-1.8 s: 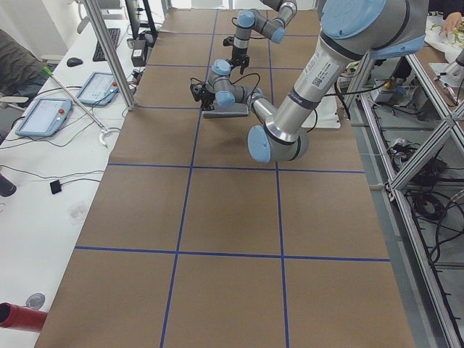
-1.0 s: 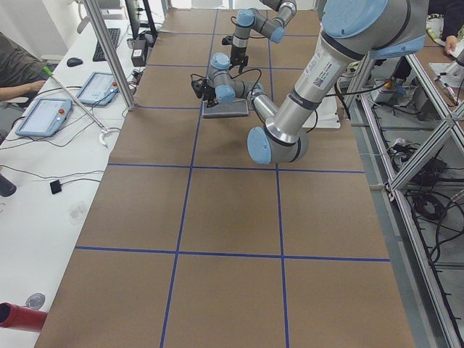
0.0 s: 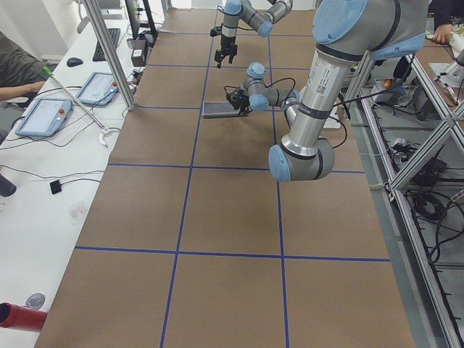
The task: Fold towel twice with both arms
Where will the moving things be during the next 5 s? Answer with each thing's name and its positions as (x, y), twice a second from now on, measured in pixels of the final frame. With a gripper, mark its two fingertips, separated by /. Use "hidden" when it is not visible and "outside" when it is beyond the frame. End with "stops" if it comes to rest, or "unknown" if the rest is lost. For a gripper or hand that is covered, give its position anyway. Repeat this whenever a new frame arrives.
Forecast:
robot's left gripper: (245, 116)/(241, 111) (249, 116)/(246, 113) (249, 115)/(247, 113) (248, 113)/(248, 113) (248, 110)/(248, 110) (250, 114)/(250, 114) (247, 108)/(247, 108) (226, 100)/(226, 100) (211, 97)/(211, 97) (206, 98)/(206, 98) (205, 101)/(205, 101)

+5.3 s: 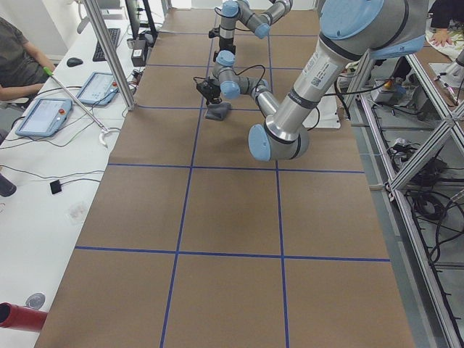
robot's left gripper: (207, 104)/(207, 104) (208, 107)/(208, 107) (202, 108)/(202, 108) (205, 111)/(201, 108) (213, 113)/(204, 105) (219, 115)/(210, 108) (222, 120)/(213, 113) (225, 118)/(217, 110) (227, 121)/(218, 112) (225, 125)/(216, 116) (223, 124)/(215, 115)
robot's right gripper: (218, 69)/(228, 64) (218, 70)/(228, 65) (218, 70)/(228, 65) (218, 70)/(229, 65) (218, 70)/(229, 65) (218, 70)/(229, 65) (218, 70)/(229, 65) (217, 71)/(228, 66) (206, 79)/(217, 76) (192, 90)/(202, 87) (193, 97)/(199, 93)

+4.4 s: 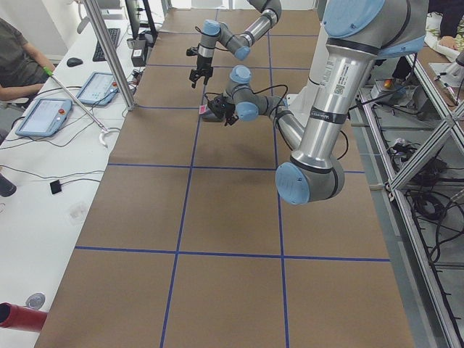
robot's right gripper: (192, 89)/(203, 86) (193, 96)/(199, 92) (192, 102)/(196, 99) (191, 106)/(194, 102) (193, 107)/(195, 104) (194, 108)/(196, 105) (195, 109)/(197, 107) (197, 107)/(197, 107) (201, 103)/(201, 103) (200, 104)/(200, 104) (199, 107)/(200, 103)

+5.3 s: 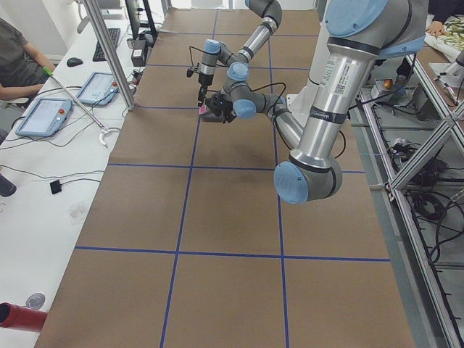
robot's right gripper: (199, 107)/(201, 103) (199, 108)/(200, 105) (199, 109)/(200, 106) (200, 108)/(200, 108) (200, 106)/(200, 106) (204, 104)/(204, 104) (207, 103)/(207, 103) (209, 100)/(209, 100) (210, 100)/(210, 100) (206, 102)/(208, 98) (209, 103)/(212, 97)

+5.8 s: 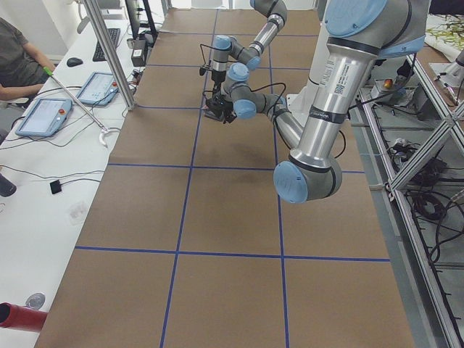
robot's left gripper: (224, 123)/(215, 114) (224, 123)/(215, 114) (224, 124)/(215, 114) (224, 123)/(215, 114) (224, 123)/(215, 113) (224, 122)/(215, 113) (220, 123)/(211, 113) (215, 137)/(210, 125) (213, 175)/(214, 156) (213, 217)/(219, 195) (209, 218)/(211, 194)
robot's right gripper: (214, 104)/(215, 100) (215, 103)/(215, 103) (212, 100)/(212, 100) (209, 99)/(210, 99) (207, 101)/(207, 101) (201, 100)/(204, 95) (198, 85)/(202, 80) (202, 63)/(205, 56) (212, 42)/(214, 35) (219, 20)/(219, 13) (224, 14)/(223, 7)

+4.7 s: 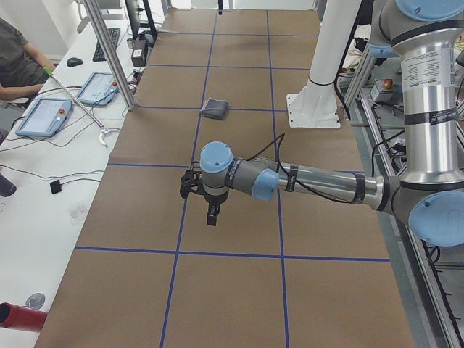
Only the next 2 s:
robot's left gripper: (212, 222)/(217, 199) (210, 217)/(212, 193) (209, 216)/(211, 192) (202, 205)/(205, 182) (203, 204)/(206, 181)

